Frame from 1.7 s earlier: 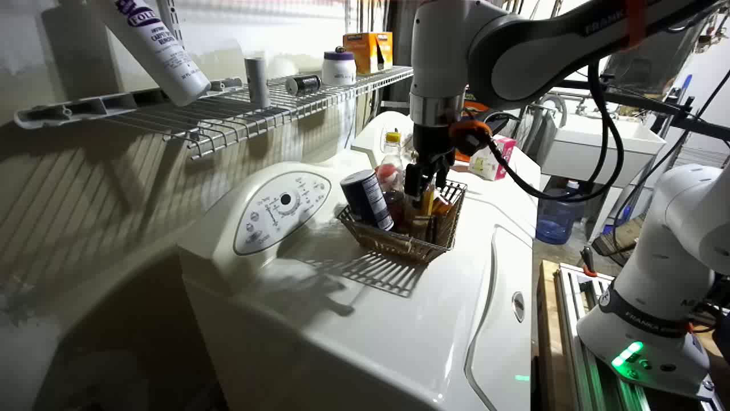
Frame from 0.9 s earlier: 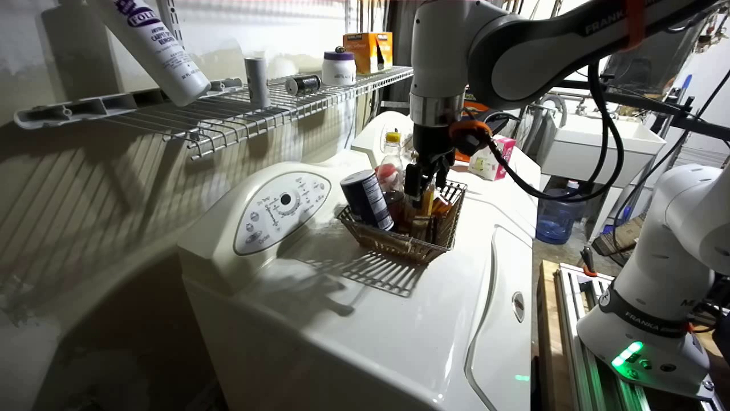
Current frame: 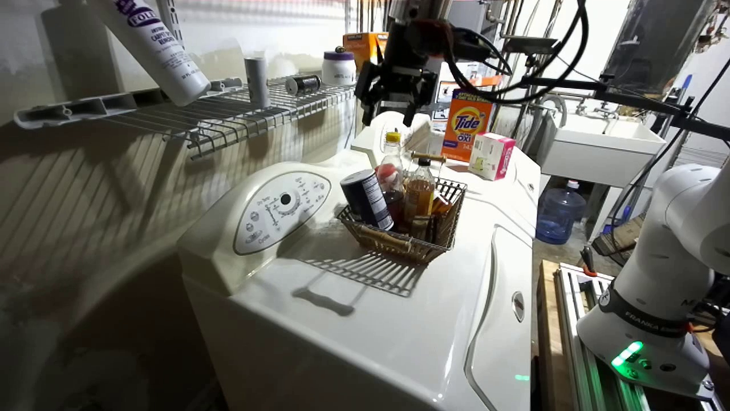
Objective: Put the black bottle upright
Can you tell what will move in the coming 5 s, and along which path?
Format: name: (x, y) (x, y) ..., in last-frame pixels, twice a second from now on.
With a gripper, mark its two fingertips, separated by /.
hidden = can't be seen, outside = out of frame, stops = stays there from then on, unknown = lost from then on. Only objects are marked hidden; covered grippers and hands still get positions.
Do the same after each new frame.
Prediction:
gripper: (405, 125)/(368, 124) (373, 96)/(332, 86) (373, 97)/(332, 87) (373, 97)/(332, 87) (375, 79)/(336, 70) (359, 59)/(321, 48) (343, 64)/(306, 54) (335, 65)/(299, 55) (335, 69)/(300, 61) (329, 73)/(294, 63) (329, 81)/(295, 71)

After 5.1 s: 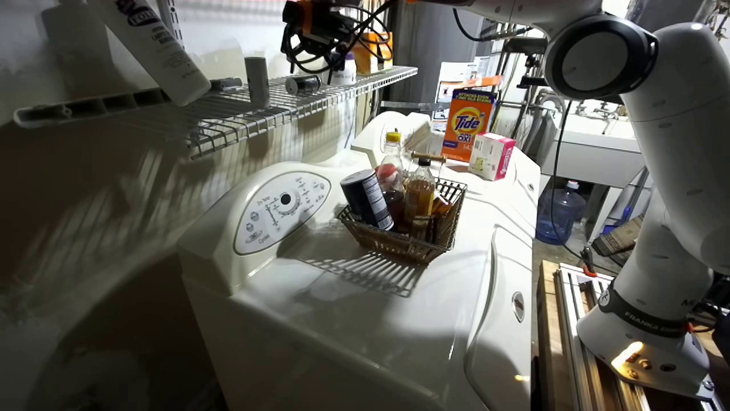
black bottle: (303, 85) (307, 85) (313, 84) (311, 76) (306, 64) (300, 64) (297, 66) (295, 70) stops
gripper: (328, 82)/(294, 71) (326, 88)/(295, 79) (320, 92)/(305, 88) (319, 88)/(304, 81) (314, 78)/(300, 69) (306, 75)/(294, 66) (297, 83)/(287, 75) (293, 83)/(284, 77) (291, 85)/(283, 79) (293, 82)/(287, 78) (296, 83)/(290, 79)

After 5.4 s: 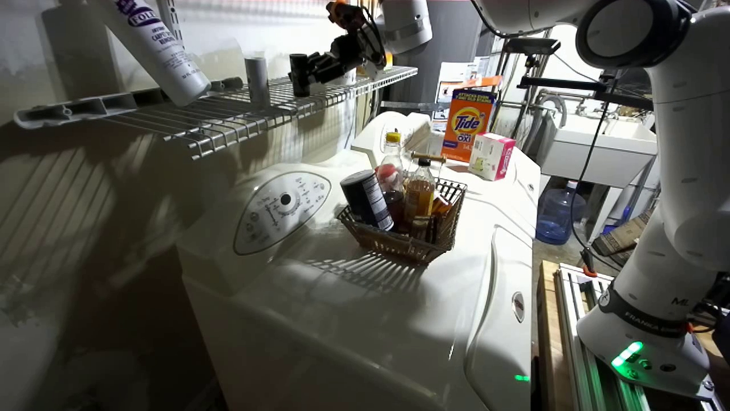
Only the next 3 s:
gripper: (299, 87)/(291, 81) (306, 90)/(293, 81) (313, 81)/(298, 69) (332, 88)/(313, 70) (349, 83)/(324, 60) (369, 70)/(337, 47) (374, 54)/(337, 35)

